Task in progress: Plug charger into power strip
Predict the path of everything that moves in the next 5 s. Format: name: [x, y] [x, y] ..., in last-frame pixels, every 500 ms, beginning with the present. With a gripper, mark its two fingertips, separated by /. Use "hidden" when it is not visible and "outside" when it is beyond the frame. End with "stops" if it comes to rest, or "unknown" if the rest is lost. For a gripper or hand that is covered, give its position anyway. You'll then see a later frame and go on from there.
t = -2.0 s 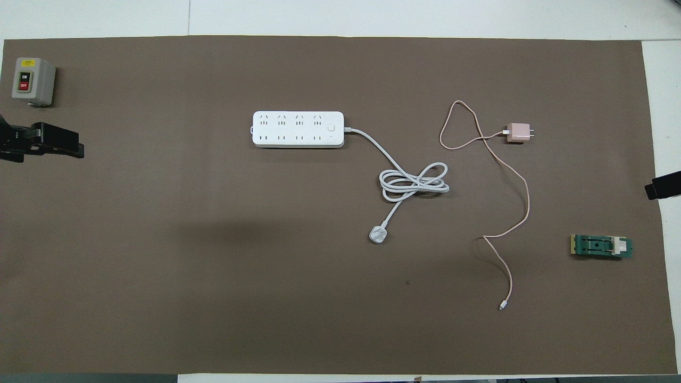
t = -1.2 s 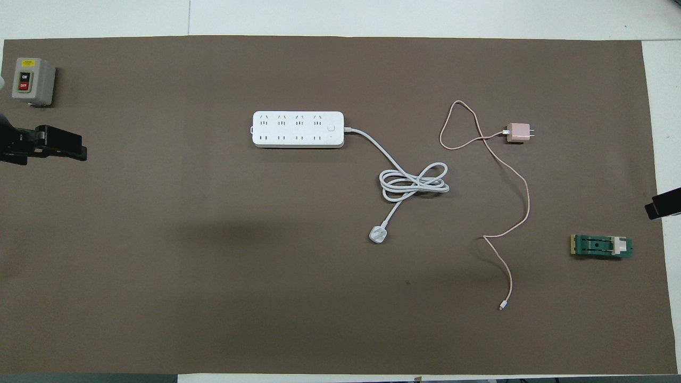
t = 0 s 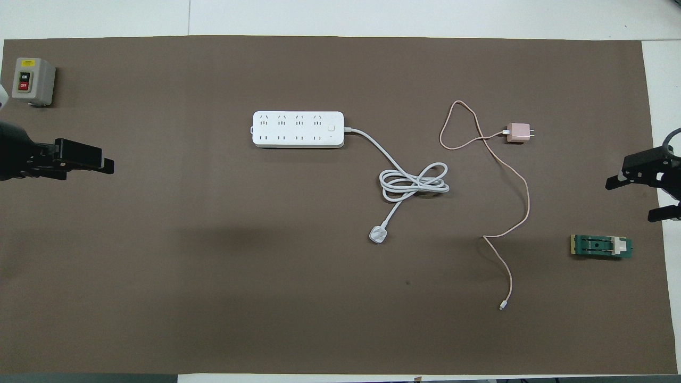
pink charger with cable: [518, 133] [518, 133] [518, 133] [518, 133] [518, 133] [517, 134] [513, 139] [512, 139] [509, 136] [505, 129] [499, 121]
robot's left gripper: [107, 167]/[62, 173] [173, 167]/[159, 174] [226, 146]/[226, 160] [264, 126]/[270, 138] [294, 131]/[300, 144] [296, 132]/[302, 147] [304, 130]/[309, 145] [305, 127]/[310, 143] [304, 128]/[309, 145] [304, 129]/[310, 150] [304, 132]/[309, 154]
robot's right gripper: [654, 215]/[612, 187] [593, 194]/[573, 152] [557, 182]/[547, 141] [541, 174]/[533, 136] [540, 165]/[531, 129] [535, 161]/[526, 126] [525, 155]/[517, 120] [522, 149]/[515, 113] [510, 145]/[504, 110] [502, 142]/[499, 122] [495, 138]/[492, 118]

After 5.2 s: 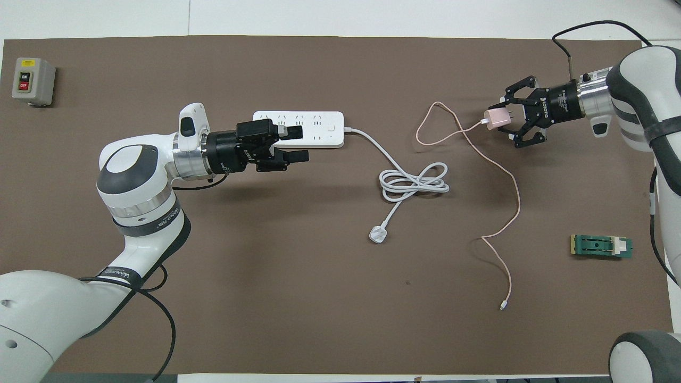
pink charger with cable: [497, 118] [467, 105] [404, 104] [340, 112] [311, 117] [303, 121] stops
robot's left gripper: [297, 129]/[304, 152] [269, 132]/[279, 156] [263, 133]/[273, 157] [271, 134]/[279, 159] [291, 125]/[296, 150] [290, 116]/[294, 136] [287, 108]/[291, 127] [287, 107]/[289, 124] [289, 107]/[291, 124] [294, 109]/[295, 123] [300, 114]/[300, 120]
robot's right gripper: [492, 130]/[488, 109] [459, 120]/[454, 97] [387, 120]/[383, 96] [338, 127]/[335, 102] [300, 135]/[299, 109] stops

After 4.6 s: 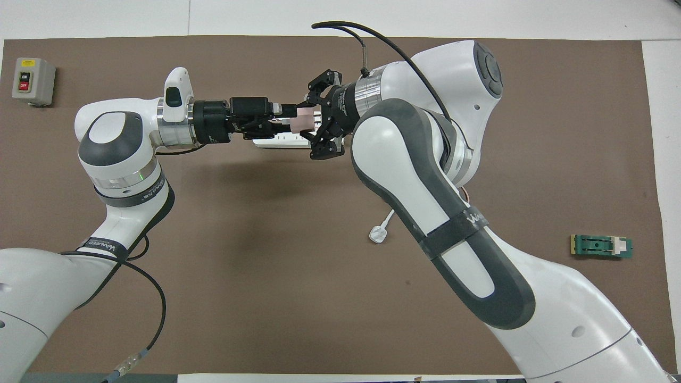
pink charger with cable: [302, 120] [302, 119] [304, 115] [272, 108] [236, 106] [163, 126] [30, 162] hidden [0, 168] [35, 150] [108, 126]
robot's left gripper: [296, 110]/[296, 123] [300, 114]/[300, 120] [305, 112]/[305, 117] [294, 97]/[295, 103] [227, 103]/[222, 109] [120, 144]/[108, 147] [5, 159]/outside outside outside [37, 133]/[23, 146] [119, 120]/[112, 136]
robot's right gripper: [300, 135]/[299, 110] [300, 134]/[299, 108] [301, 136]/[301, 104] [309, 139]/[309, 91] [348, 126]/[348, 75] [415, 131]/[404, 77] [510, 146]/[473, 109] [604, 142]/[551, 136] [668, 158]/[608, 165] outside/[643, 178] outside/[644, 171]

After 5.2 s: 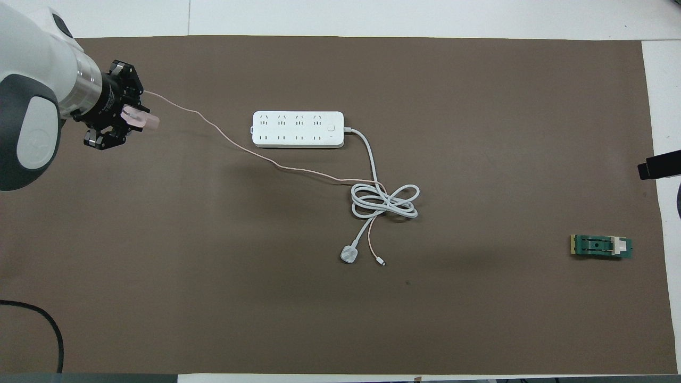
pink charger with cable: [142, 119] [163, 97] [195, 87] [227, 97] [248, 116] [253, 124] [257, 129] [261, 134] stops
robot's left gripper: [141, 111]/[135, 128] [165, 87]/[163, 104] [202, 83]/[203, 98] [231, 91]/[231, 105] [244, 111]/[244, 125] [250, 119]/[251, 132] [255, 125]/[255, 138] [259, 126]/[259, 139] stops

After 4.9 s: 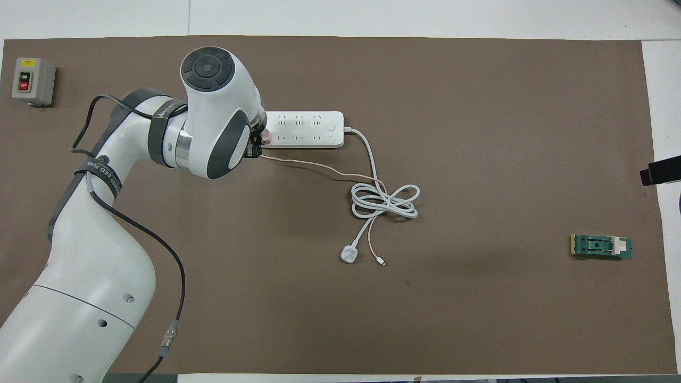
robot's left gripper: [260, 129]/[260, 142] [261, 130]/[260, 142] [261, 130]/[260, 142] [255, 118]/[251, 146] [228, 95]/[218, 140] [146, 96]/[118, 142] [35, 133]/outside [28, 140]/outside [51, 160]/outside [86, 168]/[25, 172] [91, 160]/[30, 166]

